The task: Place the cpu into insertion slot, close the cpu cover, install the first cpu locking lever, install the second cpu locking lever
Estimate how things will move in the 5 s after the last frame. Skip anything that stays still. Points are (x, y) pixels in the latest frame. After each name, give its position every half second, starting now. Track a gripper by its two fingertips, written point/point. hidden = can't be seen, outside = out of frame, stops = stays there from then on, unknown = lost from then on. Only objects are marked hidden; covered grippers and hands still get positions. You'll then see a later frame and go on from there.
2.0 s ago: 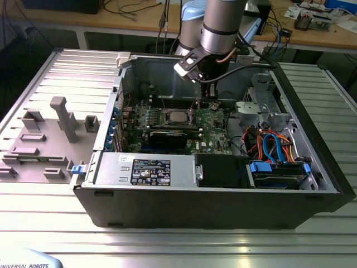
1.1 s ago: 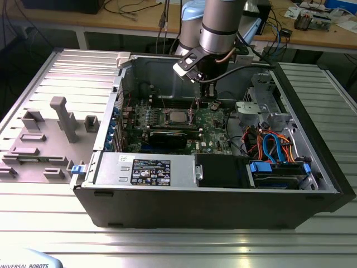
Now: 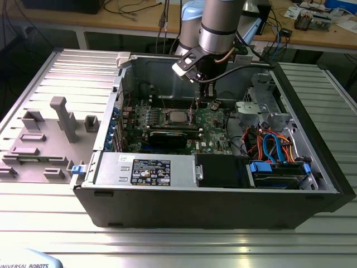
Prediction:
metal cpu socket cover: (194, 109) (194, 109) (193, 109) (193, 108) (193, 108) (192, 108) (192, 108) (189, 110) (181, 113) stops

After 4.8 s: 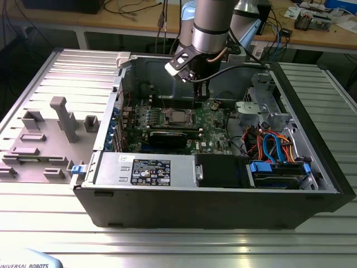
gripper: (197, 107)/(197, 107) (195, 107)/(195, 107) (191, 108)/(191, 108) (189, 109)/(189, 109) (189, 109)/(189, 109) (189, 109)/(189, 109) (187, 109)/(187, 109) (183, 109)/(183, 109) (179, 110)/(179, 110) (173, 113)/(173, 112) (171, 115)/(171, 115)

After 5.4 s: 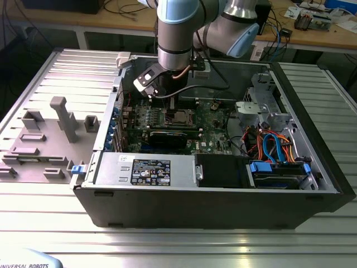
gripper: (170, 118)/(170, 118) (172, 116)/(172, 116) (179, 116)/(179, 116) (179, 116)/(179, 116) (180, 116)/(180, 116) (180, 115)/(180, 115) (180, 114)/(180, 114) (180, 112)/(180, 111) (180, 109)/(180, 109) (181, 107)/(181, 107) (181, 106)/(181, 106)

